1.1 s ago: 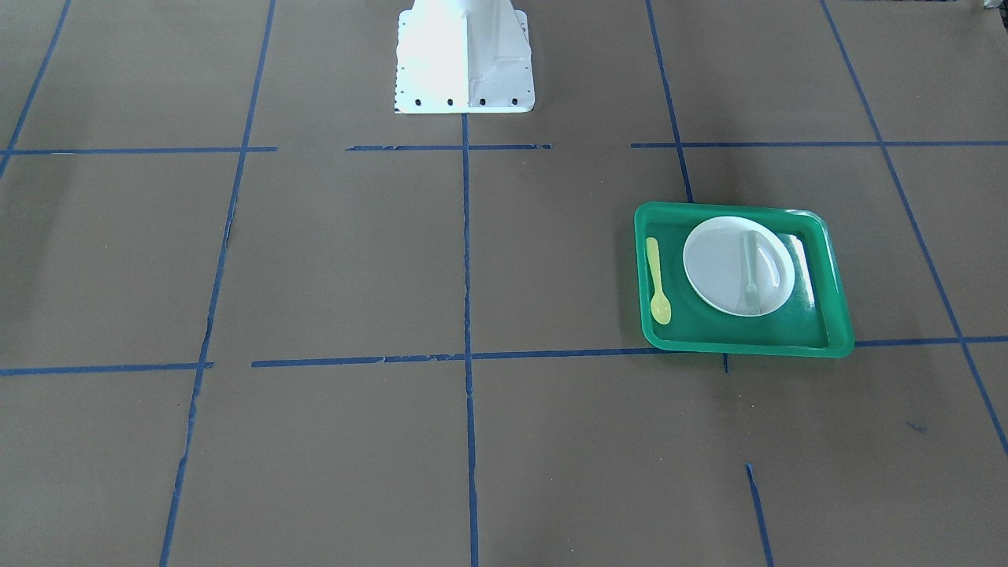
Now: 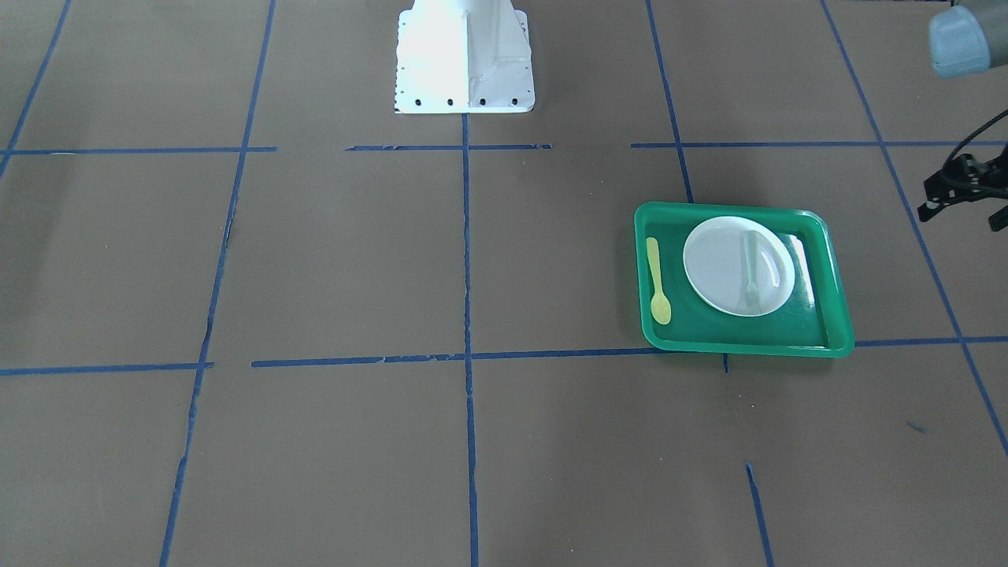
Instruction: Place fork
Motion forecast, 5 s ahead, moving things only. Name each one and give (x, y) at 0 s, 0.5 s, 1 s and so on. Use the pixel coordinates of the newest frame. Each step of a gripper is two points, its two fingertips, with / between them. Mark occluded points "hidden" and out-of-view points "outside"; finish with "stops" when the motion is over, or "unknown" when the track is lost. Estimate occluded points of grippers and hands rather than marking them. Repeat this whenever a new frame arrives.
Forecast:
pale green plastic fork: (751, 269) (751, 269) (751, 269) (751, 269) (751, 269) (751, 269) (750, 269) (750, 268) (780, 270) (810, 272) (811, 274)
robot's left gripper: (994, 228)/(928, 217) (873, 246)/(813, 237) (806, 268)/(752, 260) (784, 279)/(732, 271) (779, 281)/(729, 273) (771, 280)/(728, 274) (757, 279)/(734, 276) (748, 273)/(740, 271) (780, 263)/(772, 262) (813, 274)/(804, 273) (823, 275)/(799, 273)

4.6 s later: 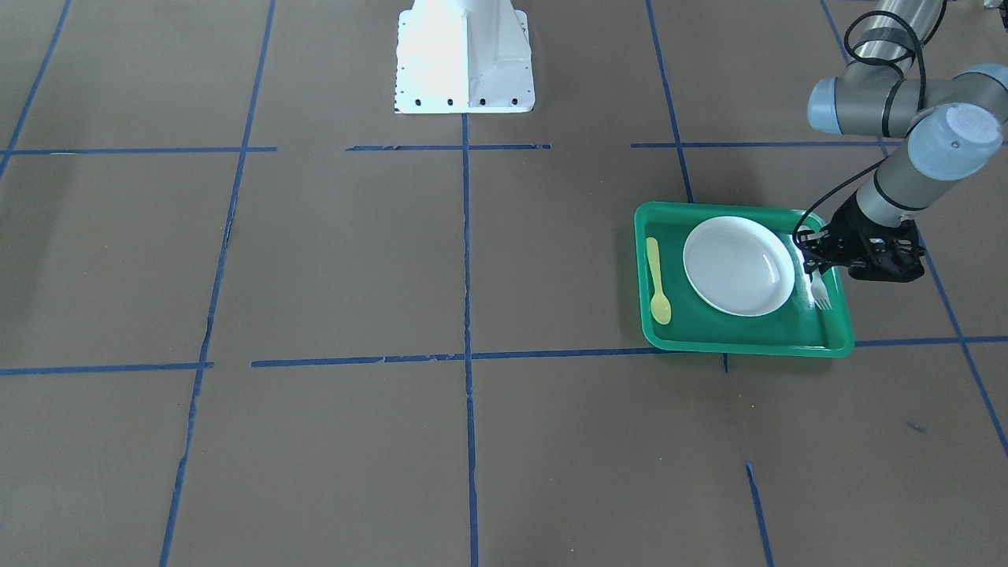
robot's left gripper: (814, 274)/(805, 274) (825, 275)/(797, 273) (892, 282)/(834, 274) outside/(952, 262) outside outside outside stops

